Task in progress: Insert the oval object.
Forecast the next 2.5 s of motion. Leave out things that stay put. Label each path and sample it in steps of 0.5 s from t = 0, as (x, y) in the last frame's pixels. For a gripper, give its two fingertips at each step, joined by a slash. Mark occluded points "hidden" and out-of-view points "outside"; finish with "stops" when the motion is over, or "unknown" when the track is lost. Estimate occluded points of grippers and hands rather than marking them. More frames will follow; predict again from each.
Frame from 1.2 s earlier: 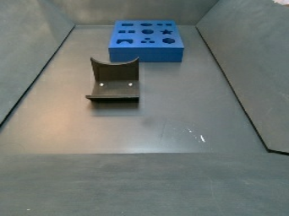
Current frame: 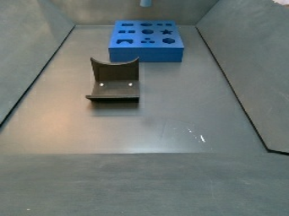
light blue oval peg: (146, 1) (147, 2) (148, 2) (145, 8) (148, 12) (152, 14)
robot gripper: outside outside outside (143, 3)/(147, 1) (146, 9)/(149, 7) (149, 16)/(153, 13)

